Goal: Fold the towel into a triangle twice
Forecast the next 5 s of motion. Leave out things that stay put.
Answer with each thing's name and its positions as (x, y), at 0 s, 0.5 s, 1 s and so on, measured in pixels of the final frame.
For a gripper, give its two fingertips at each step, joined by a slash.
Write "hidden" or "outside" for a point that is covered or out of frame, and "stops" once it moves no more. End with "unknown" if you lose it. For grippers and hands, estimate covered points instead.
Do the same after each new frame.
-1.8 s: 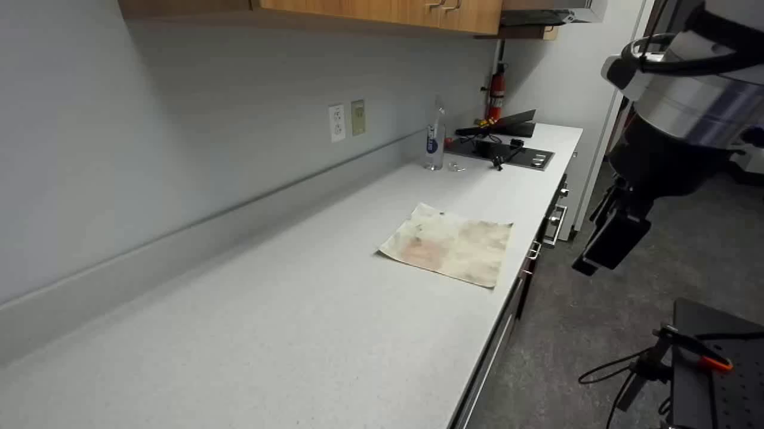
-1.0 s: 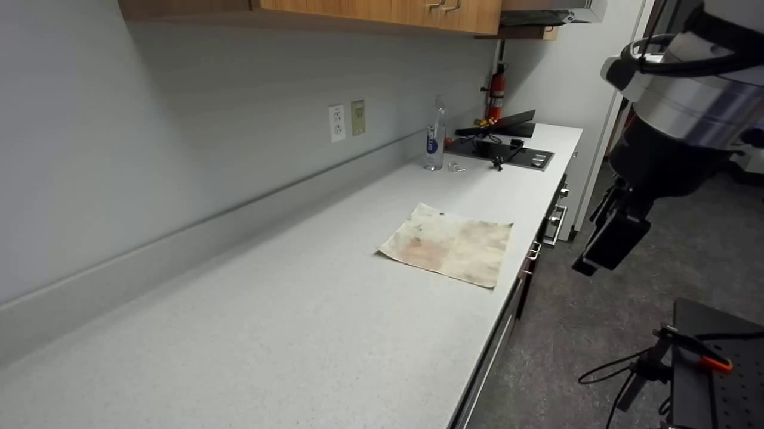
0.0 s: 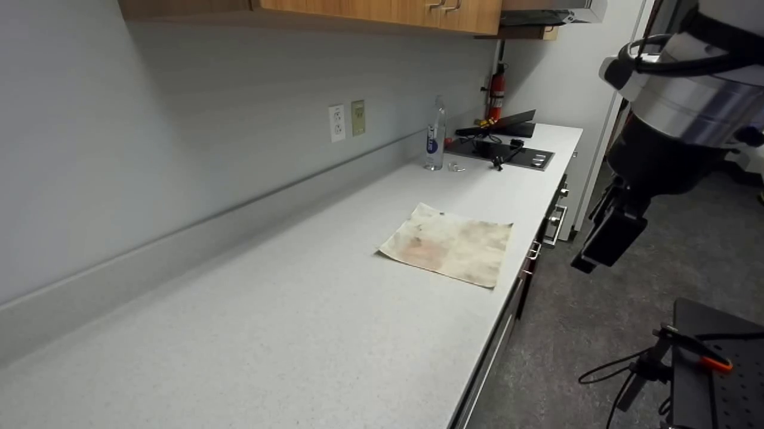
gripper: (595, 219)/(580, 263) (598, 209)/(580, 246) (608, 199)/(586, 228) (608, 199)/(586, 228) (609, 196)/(581, 215) (576, 193)/(545, 204) (569, 194)/(538, 204) (567, 201)/(535, 206) (549, 206)/(521, 208) (539, 217)/(513, 220) (537, 220)/(511, 223)

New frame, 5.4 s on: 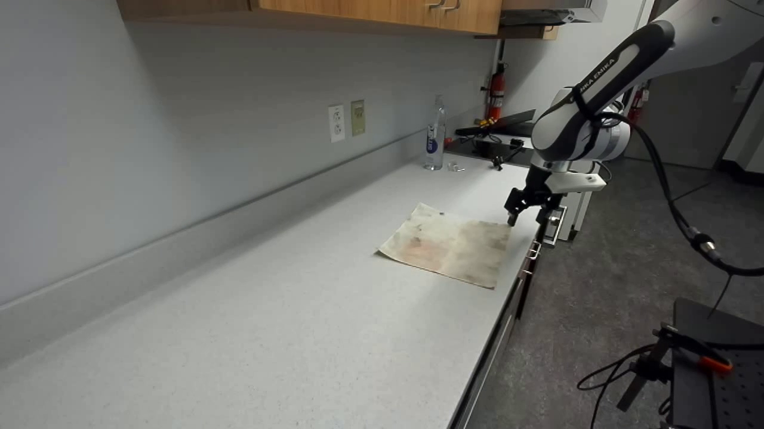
stained beige towel: (451, 245) (451, 245) (451, 245) (451, 245) (452, 245) (458, 245) (472, 243) (470, 242) (464, 242) (458, 241) (452, 241)
gripper: (539, 222)/(513, 225) (525, 218)/(500, 220) (513, 226)/(489, 228) (505, 226)/(491, 227) (498, 225)/(497, 225) (507, 223)/(506, 223) (528, 209)/(528, 209) (496, 206)/(495, 206) (458, 214)/(458, 214) (431, 209)/(430, 209) (419, 221)/(419, 221)

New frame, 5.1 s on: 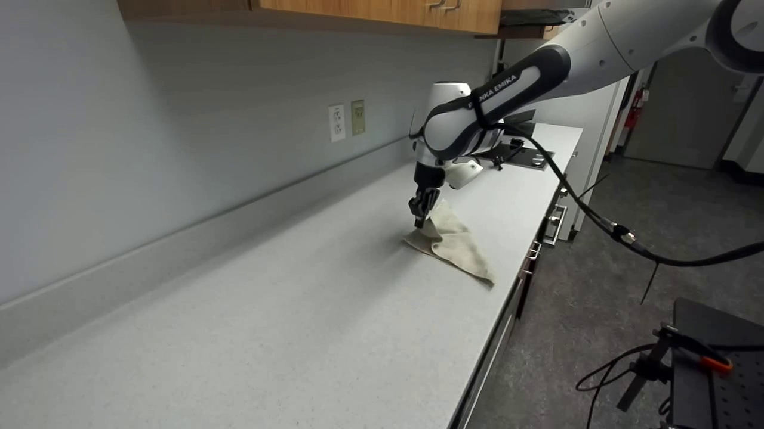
gripper: (420, 227)/(420, 227) (425, 236)/(425, 236) (420, 228)/(420, 228) (423, 219)/(414, 225) (430, 196)/(413, 207) (453, 208)/(437, 220) (449, 223)/(442, 229) (433, 228)/(433, 228) (415, 233)/(415, 233) (405, 229)/(405, 229) (401, 208)/(401, 208)

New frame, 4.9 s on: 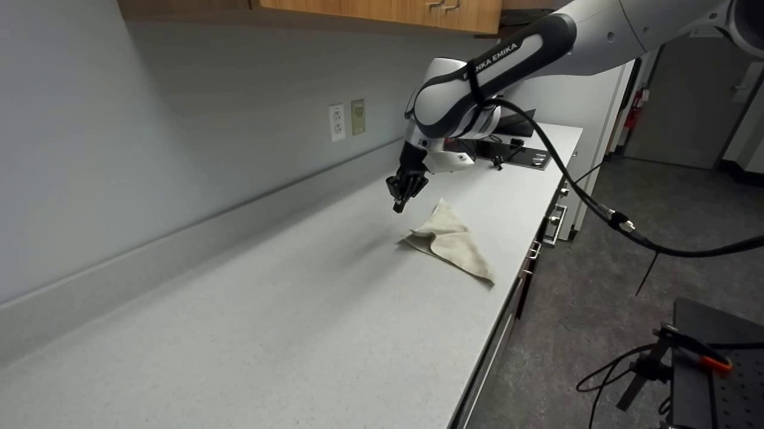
stained beige towel: (449, 241) (449, 241) (449, 241) (449, 241) (449, 241) (449, 241) (449, 241) (449, 241) (449, 241) (454, 245) (462, 252)
gripper: (399, 212)/(398, 212) (426, 213)/(426, 213) (475, 242)/(474, 242) (507, 247)/(493, 254) (509, 246)/(484, 254) (509, 253)/(479, 260) (503, 261)/(472, 266) (495, 264)/(468, 269) (485, 261)/(475, 262) (483, 263)/(482, 263) (497, 275)/(496, 275)

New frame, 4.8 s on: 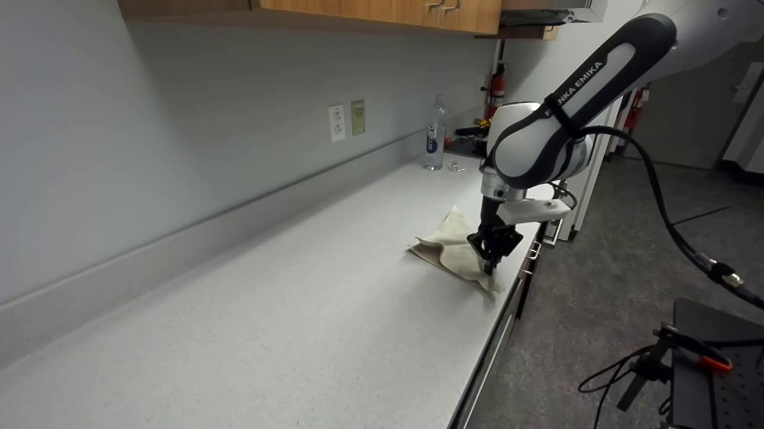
stained beige towel: (460, 251) (464, 250) (462, 242) (454, 240) (453, 239) (451, 237) (450, 236) stops
gripper: (491, 273)/(490, 273) (498, 260)/(497, 261) (497, 241)/(496, 241) (473, 234)/(472, 234) (474, 227)/(473, 226) (468, 219)/(468, 219) (467, 217)/(467, 217) (474, 220)/(473, 220) (471, 217)/(471, 217) (466, 209)/(465, 209) (467, 206)/(461, 198)

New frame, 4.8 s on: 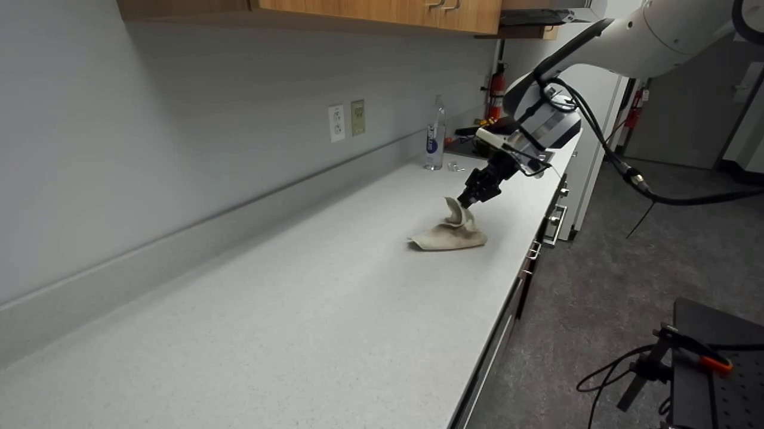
gripper: (465, 208)/(461, 203) (471, 204)/(463, 191) (474, 205)/(458, 188) (483, 193)/(456, 179) (501, 167)/(465, 158) (508, 146)/(470, 142) (491, 127)/(458, 126) stops

